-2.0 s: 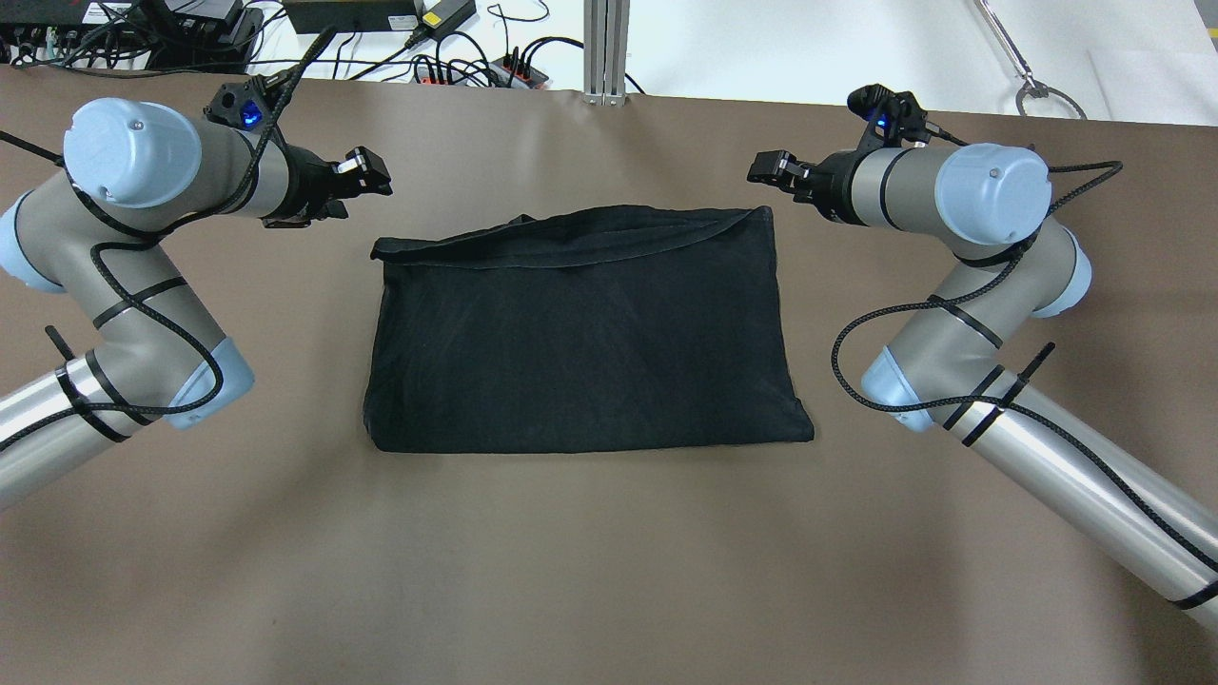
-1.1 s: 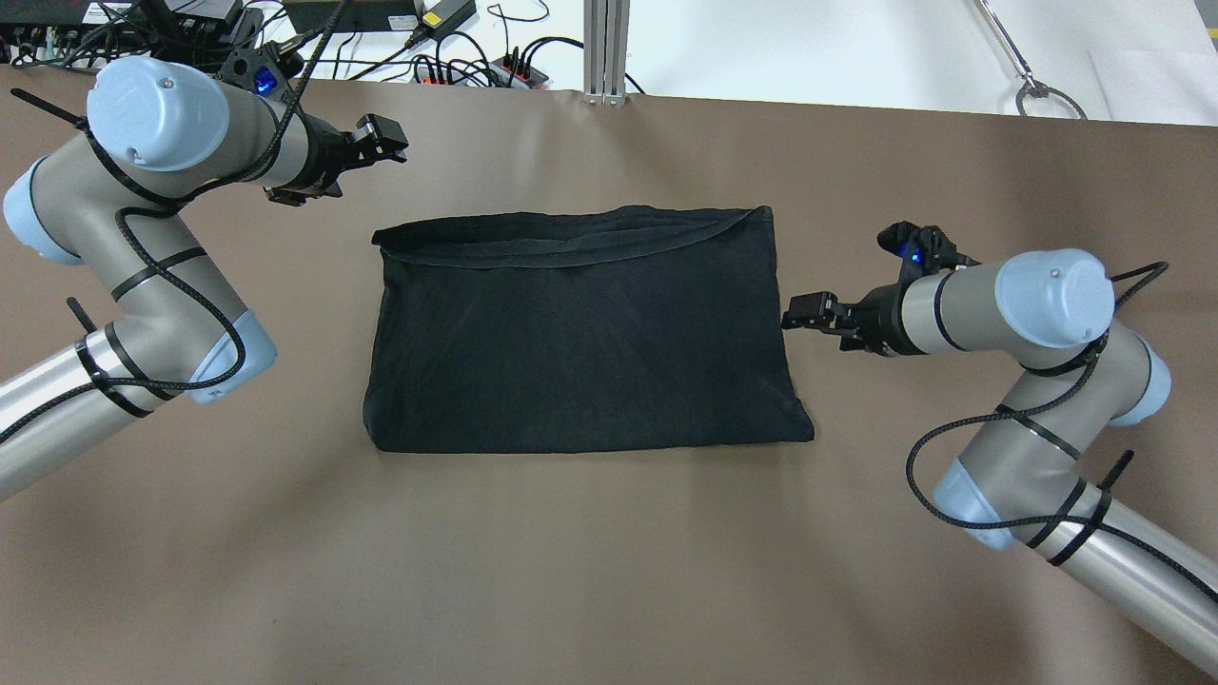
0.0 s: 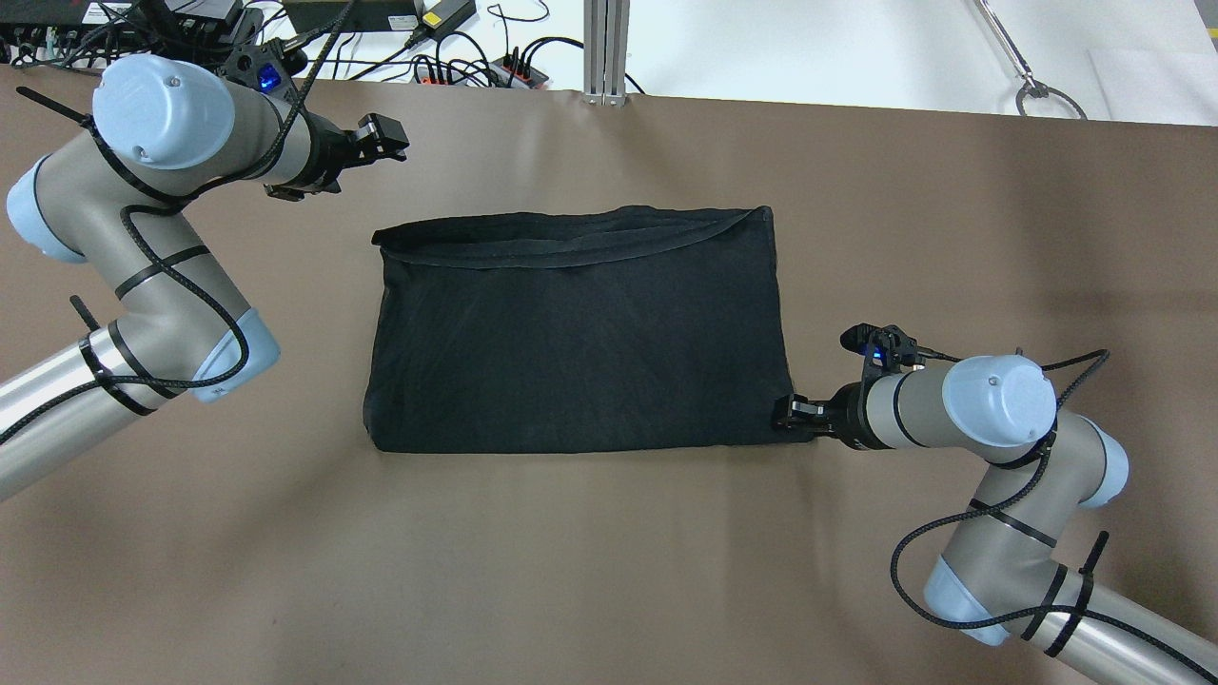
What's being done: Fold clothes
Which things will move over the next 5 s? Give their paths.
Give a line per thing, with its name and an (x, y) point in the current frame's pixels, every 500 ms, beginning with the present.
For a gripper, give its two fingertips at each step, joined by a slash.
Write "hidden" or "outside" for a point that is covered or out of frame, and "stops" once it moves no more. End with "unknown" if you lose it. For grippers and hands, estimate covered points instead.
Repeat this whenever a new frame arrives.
black folded garment: (586, 333) (583, 352) (581, 374) (589, 415) (596, 456) (598, 466) stops
robot's left gripper: (341, 183)/(401, 154) (342, 183)/(402, 154) (342, 182)/(402, 154) (346, 185)/(406, 157) (354, 197)/(414, 169) (361, 299)/(416, 272) (338, 355)/(393, 331) (343, 393)/(398, 373) (347, 400)/(395, 383) (390, 393)/(405, 387) (403, 383)/(405, 382)
robot's right gripper: (779, 423)/(799, 428) (775, 437)/(776, 437) (723, 550)/(725, 550) (659, 683)/outside (678, 522)/(738, 535) (720, 404)/(778, 417) (730, 383)/(787, 397) (733, 371)/(790, 385) (741, 359)/(799, 374) (747, 352)/(805, 368) (751, 350)/(808, 366)

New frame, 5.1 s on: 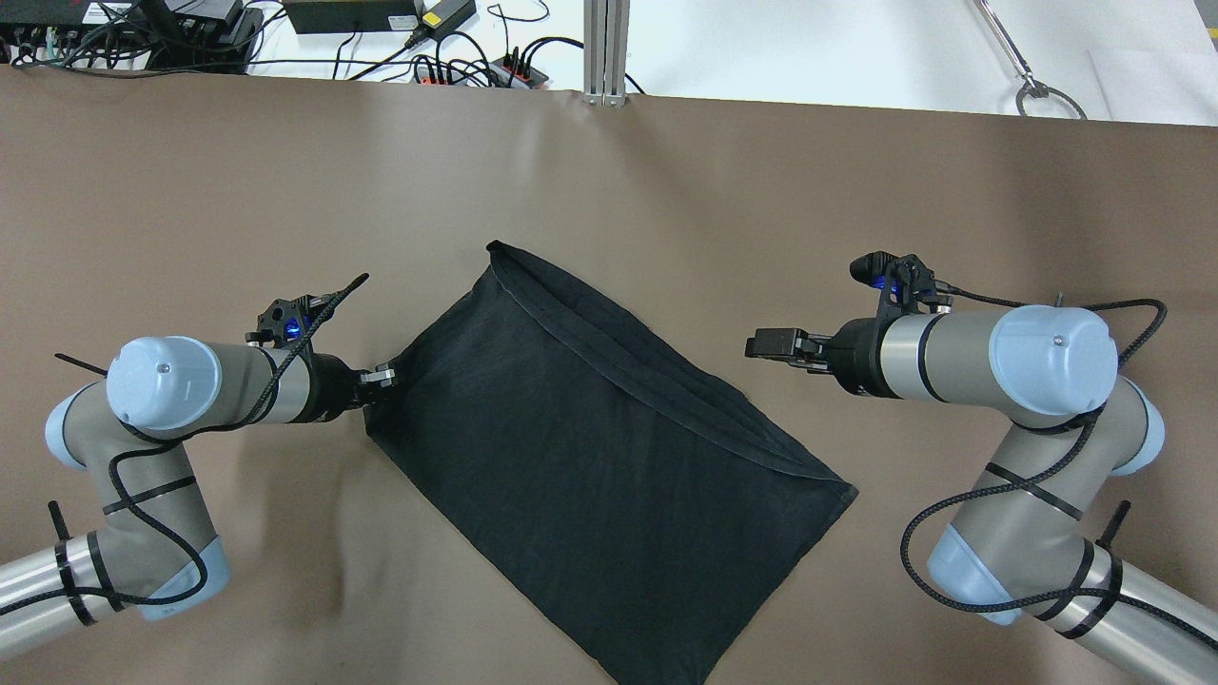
black folded garment: (598, 466) (591, 431) (595, 395) (596, 387) stops
robot's left gripper: (406, 372)/(407, 372) (429, 280)/(431, 280) (494, 193)/(497, 192) (480, 174)/(506, 168) (431, 116)/(490, 103) (378, 125)/(437, 119) (369, 134)/(428, 128) (367, 137)/(426, 132) (368, 141)/(427, 136) (372, 145)/(430, 138) (389, 154)/(446, 146)
robot's right gripper: (751, 351)/(808, 367) (751, 352)/(809, 368) (752, 354)/(810, 370) (745, 359)/(803, 374) (708, 301)/(773, 305) (632, 234)/(695, 233) (602, 224)/(663, 220) (596, 248)/(654, 243) (623, 241)/(681, 234) (645, 233)/(702, 226) (682, 232)/(739, 225)

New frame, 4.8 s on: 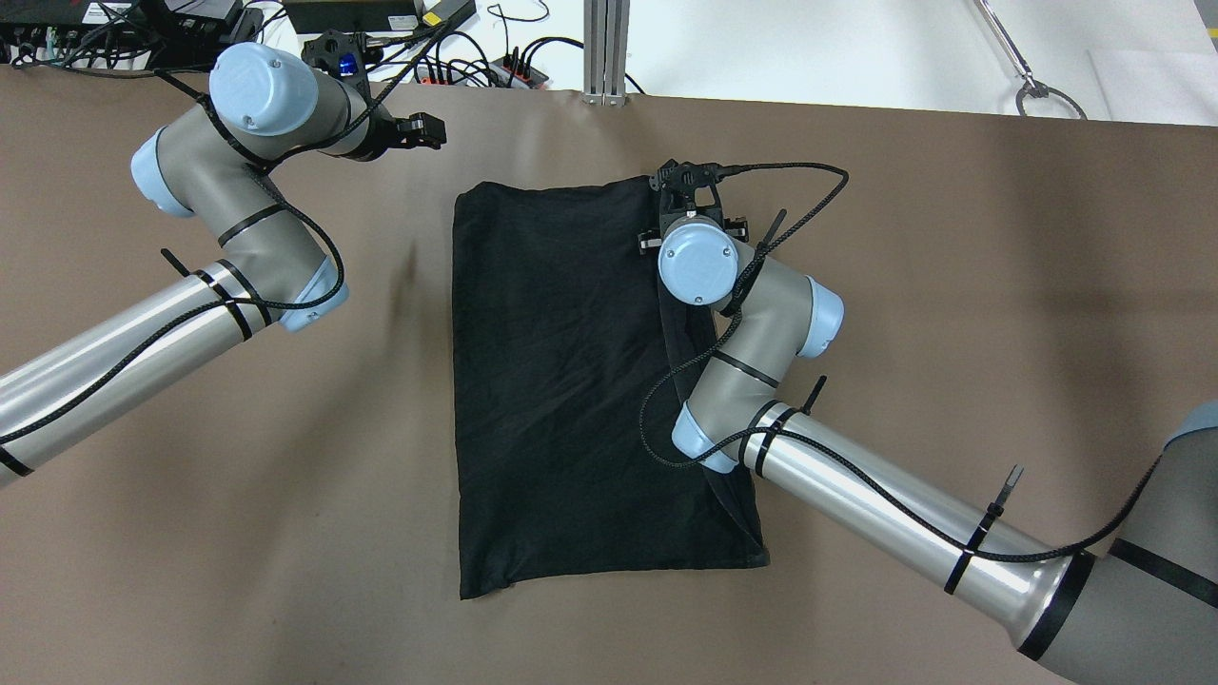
robot's left gripper: (384, 153)/(442, 145) (400, 159)/(458, 150) (408, 163)/(466, 154) (410, 166)/(468, 157) (414, 164)/(472, 155) (415, 164)/(473, 155) (417, 164)/(475, 155) (419, 161)/(477, 152) (427, 166)/(485, 156) stops
robot's right gripper: (673, 234)/(730, 227) (710, 237)/(768, 229) (686, 223)/(745, 217) (651, 248)/(710, 245) (668, 296)/(728, 292) (672, 316)/(733, 310) (679, 321)/(739, 314) (703, 313)/(762, 302) (765, 291)/(824, 277) (715, 264)/(777, 261) (624, 307)/(686, 317)

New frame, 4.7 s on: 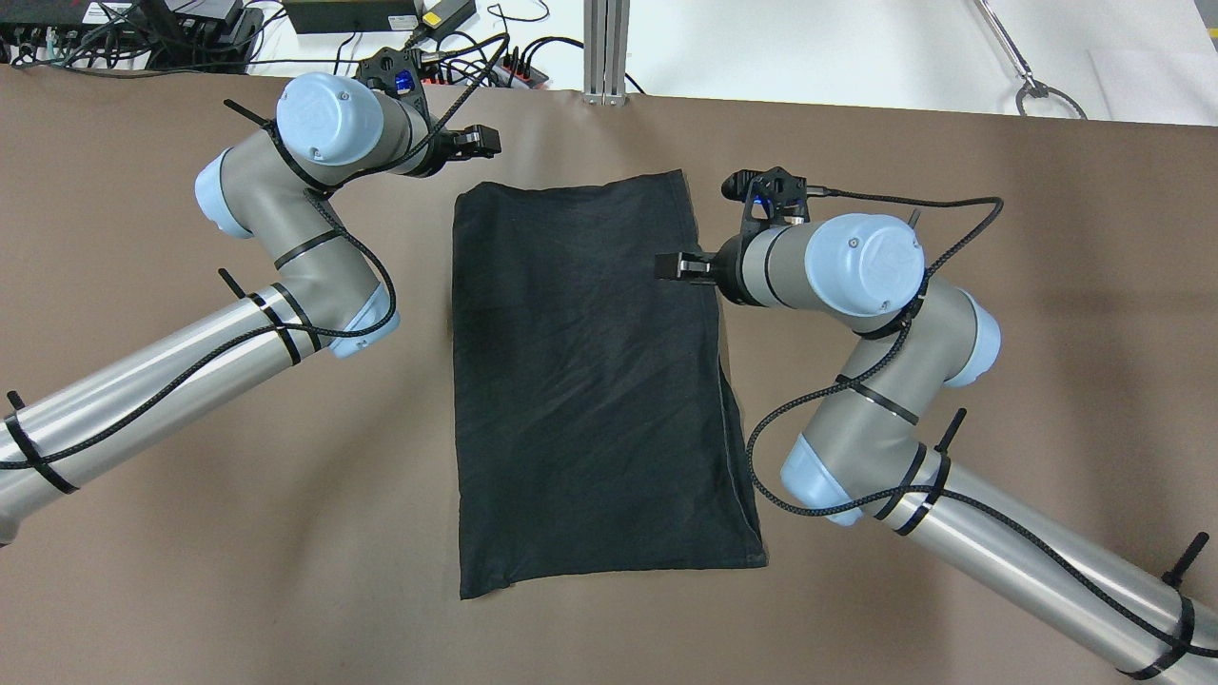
robot's right gripper: (665, 271)/(727, 276) (617, 345)/(677, 354) (658, 398)/(715, 407) (684, 404)/(740, 413) (676, 386)/(732, 405) (672, 452)/(726, 479) (672, 505)/(726, 527) (665, 511)/(719, 533) (644, 510)/(700, 532) (652, 500)/(708, 523) (671, 501)/(726, 521)

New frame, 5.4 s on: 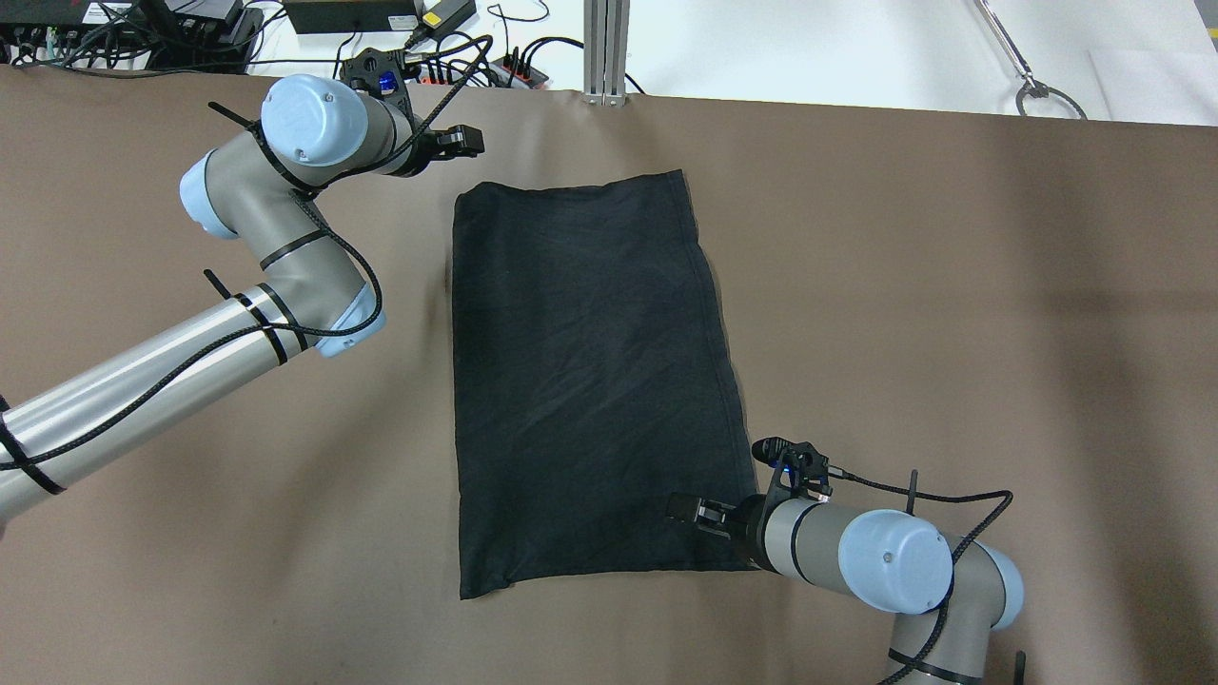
black folded garment: (598, 384) (589, 381) (581, 378) stops
robot's left gripper: (415, 161)/(473, 151) (413, 159)/(470, 149) (412, 156)/(470, 146) (446, 183)/(499, 154) (442, 343)/(493, 303) (433, 463)/(482, 424) (421, 523)/(469, 488) (425, 559)/(475, 527) (441, 574)/(491, 545) (458, 562)/(482, 549) (474, 553)/(475, 552)
robot's right gripper: (672, 508)/(727, 528) (643, 502)/(691, 521) (648, 506)/(652, 508) (639, 501)/(643, 503) (642, 485)/(646, 487) (641, 479)/(646, 481) (640, 476)/(645, 477) (645, 464)/(650, 465) (640, 460)/(644, 461) stops

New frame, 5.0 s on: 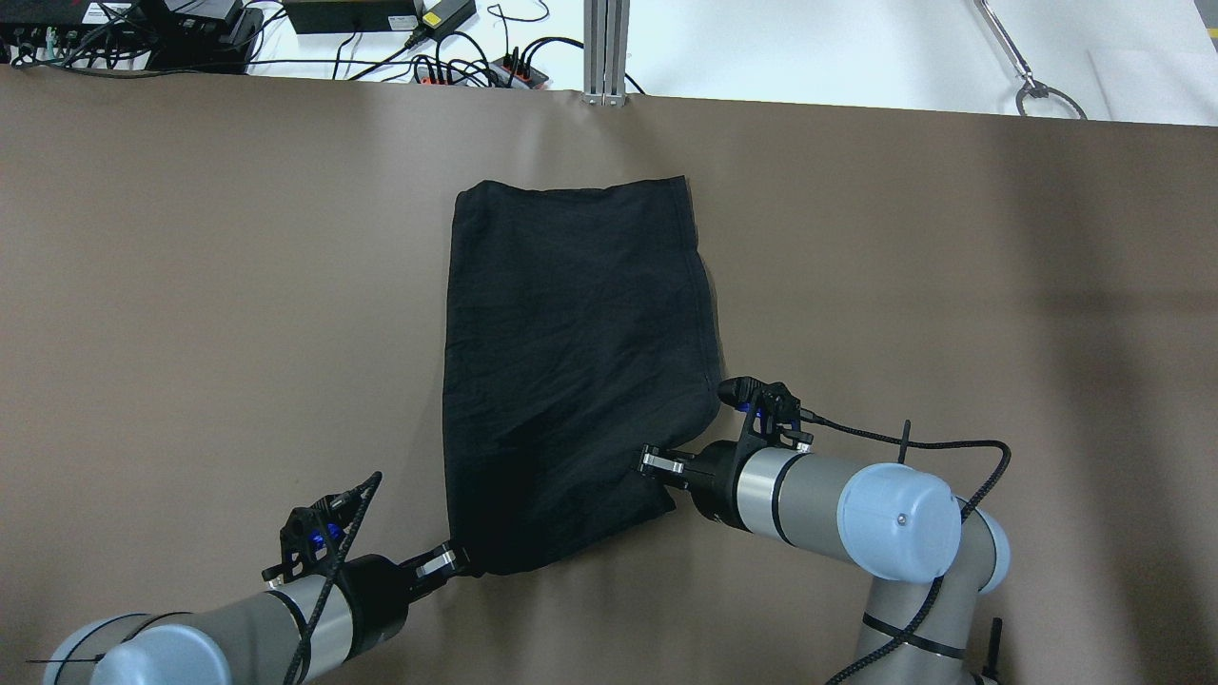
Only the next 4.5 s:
black folded garment: (577, 371) (593, 434) (604, 478) (611, 434) (609, 404) (615, 383) (628, 359) (644, 344) (660, 332) (667, 326)
robot's left gripper: (474, 553)/(476, 552) (483, 555)/(485, 554) (517, 587)/(519, 586) (500, 529)/(501, 528) (475, 443)/(476, 442) (499, 381)/(500, 380) (506, 341)/(507, 340) (518, 330)/(520, 329) (531, 321)/(533, 320) (522, 311)/(535, 300)
robot's right gripper: (635, 463)/(639, 464) (661, 537)/(666, 538) (672, 613)/(676, 615) (685, 508)/(689, 510) (679, 404)/(683, 407) (667, 336)/(670, 339) (674, 304)/(678, 306) (697, 292)/(701, 295) (718, 283)/(721, 285) (722, 264)/(738, 276)

